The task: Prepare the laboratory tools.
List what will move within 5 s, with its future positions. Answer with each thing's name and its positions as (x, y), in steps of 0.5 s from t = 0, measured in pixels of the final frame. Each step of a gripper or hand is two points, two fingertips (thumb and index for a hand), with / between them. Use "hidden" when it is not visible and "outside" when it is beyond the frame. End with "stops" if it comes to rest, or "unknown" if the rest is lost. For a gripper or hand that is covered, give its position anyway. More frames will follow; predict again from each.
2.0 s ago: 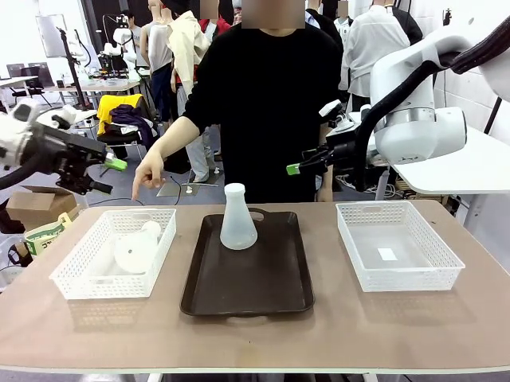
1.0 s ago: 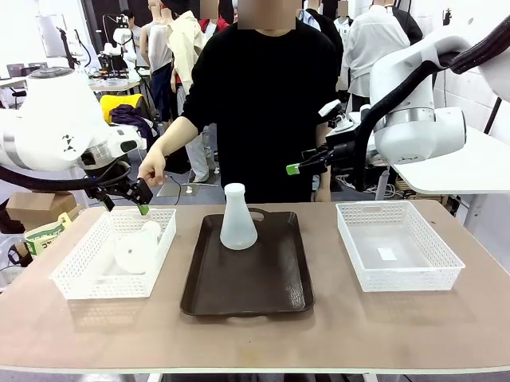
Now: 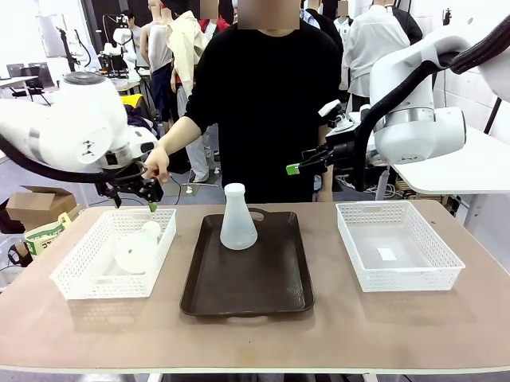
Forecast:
hand on the left: (163, 181)/(145, 195) (166, 181)/(149, 194) (169, 181)/(152, 194) (171, 180)/(155, 192) (200, 184)/(190, 188) (221, 196)/(216, 201) (223, 199)/(217, 205) (224, 200)/(218, 206) stops
robot's left gripper: (153, 209)/(120, 206) (166, 224)/(134, 221) (163, 220)/(132, 222) (162, 220)/(131, 223) (164, 225)/(134, 227) (166, 229)/(138, 230) (160, 234)/(143, 234) (156, 235)/(140, 236) stops

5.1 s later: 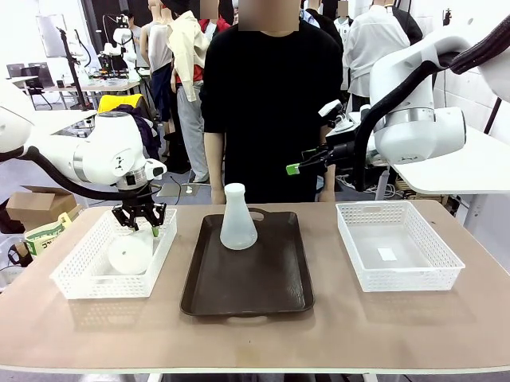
translucent plastic conical flask: (131, 251) (116, 238) (98, 216) (96, 213) (97, 214) (98, 215) (126, 180) (150, 160) (160, 173) (180, 187) (223, 213)
hand on the left: (226, 201)/(221, 208) (226, 201)/(221, 208) (227, 201)/(222, 207) (228, 200)/(223, 206) (228, 200)/(223, 206) (229, 199)/(224, 205) (222, 200)/(215, 207) (213, 202)/(206, 209) (207, 203)/(200, 211) stops
hand on the right: (318, 201)/(323, 208) (317, 200)/(322, 207) (295, 160)/(305, 171) (284, 162)/(293, 178) (277, 178)/(283, 198) (269, 194)/(273, 219) (269, 194)/(274, 219) (269, 196)/(277, 222) (270, 197)/(277, 223) (268, 195)/(272, 223) (269, 193)/(272, 220)
robot's left gripper: (156, 235)/(139, 236) (142, 222)/(125, 222) (124, 195)/(107, 197) (127, 192)/(110, 194) (127, 192)/(111, 194) (128, 192)/(112, 193) (154, 148)/(139, 152) (174, 118)/(166, 120) (178, 132)/(171, 134) (205, 156)/(201, 153) (244, 179)/(243, 171)

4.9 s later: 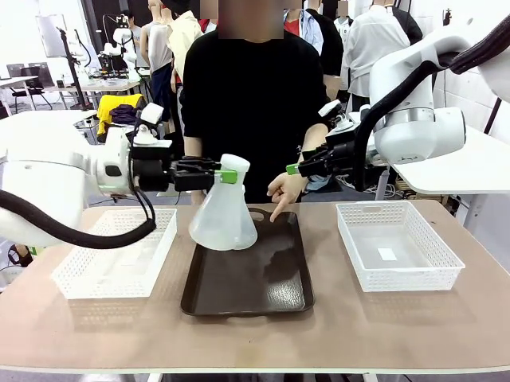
translucent plastic conical flask: (219, 210) (240, 225) (253, 237) (258, 242) (261, 244) (265, 247) (265, 249) (265, 252) stops
hand on the right: (269, 194)/(271, 221) (271, 190)/(274, 213) (284, 188)/(288, 202) (294, 190)/(298, 199) (297, 193)/(300, 201) (301, 195)/(302, 203) outside outside outside outside outside
robot's left gripper: (238, 175)/(237, 167) (261, 197)/(260, 188) (270, 207)/(269, 198) (271, 212)/(270, 204) (271, 214)/(270, 205) (278, 220)/(277, 209) (279, 228)/(276, 217) (276, 233)/(272, 218) (263, 245)/(259, 222) stops

